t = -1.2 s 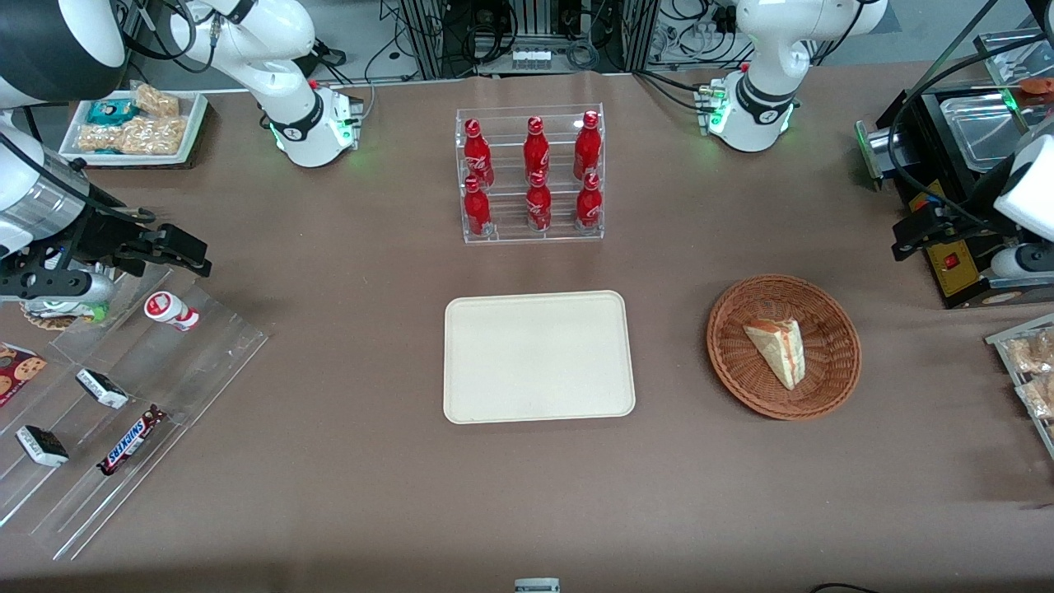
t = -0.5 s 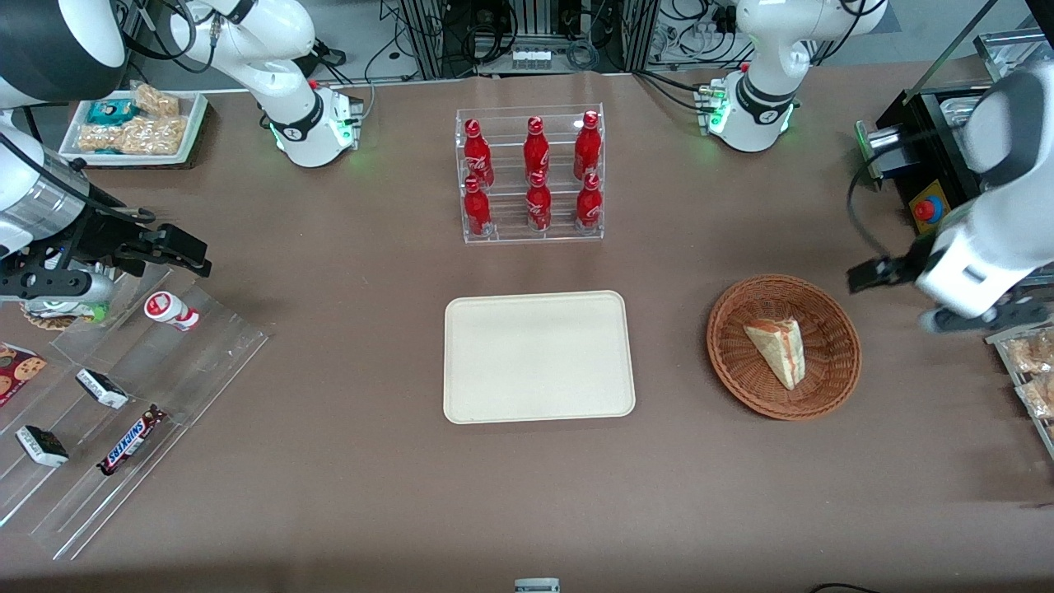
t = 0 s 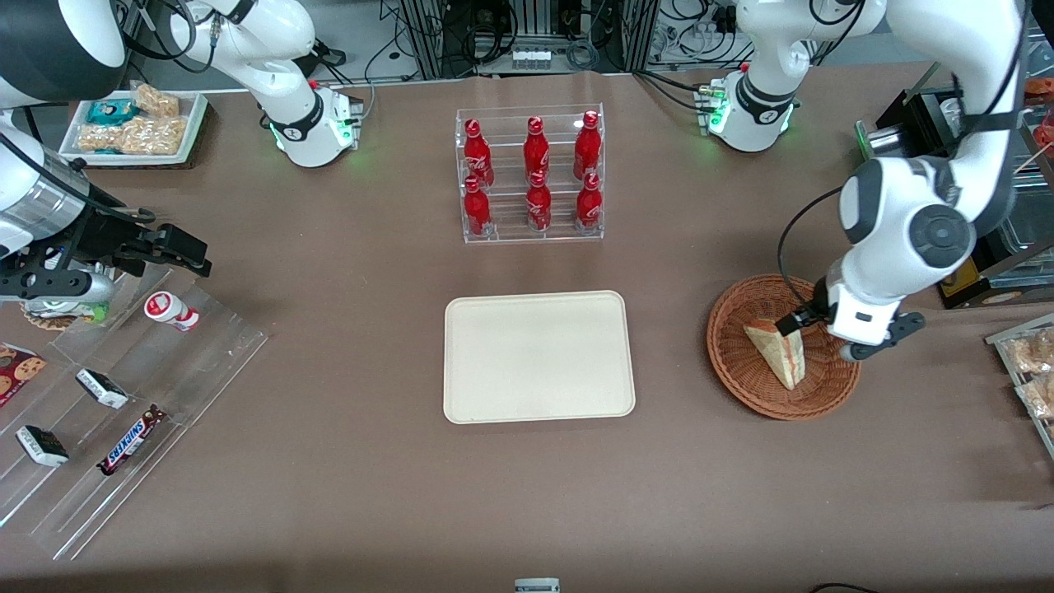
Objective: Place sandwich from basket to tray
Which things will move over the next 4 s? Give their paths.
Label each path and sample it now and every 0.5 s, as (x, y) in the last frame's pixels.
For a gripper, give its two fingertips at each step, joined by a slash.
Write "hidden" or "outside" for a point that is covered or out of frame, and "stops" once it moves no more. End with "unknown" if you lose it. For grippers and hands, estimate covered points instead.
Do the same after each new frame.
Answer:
triangular sandwich: (779, 349) (781, 353) (781, 349) (713, 355) (622, 364) (540, 372) stops
right gripper: (828, 343)/(858, 352) (789, 349)/(815, 358) (781, 347)/(808, 355) (709, 352)/(736, 358) (615, 361)/(641, 364) (535, 368)/(561, 368) (629, 352)/(665, 355) (862, 303)/(897, 309) (991, 255)/(1021, 260)

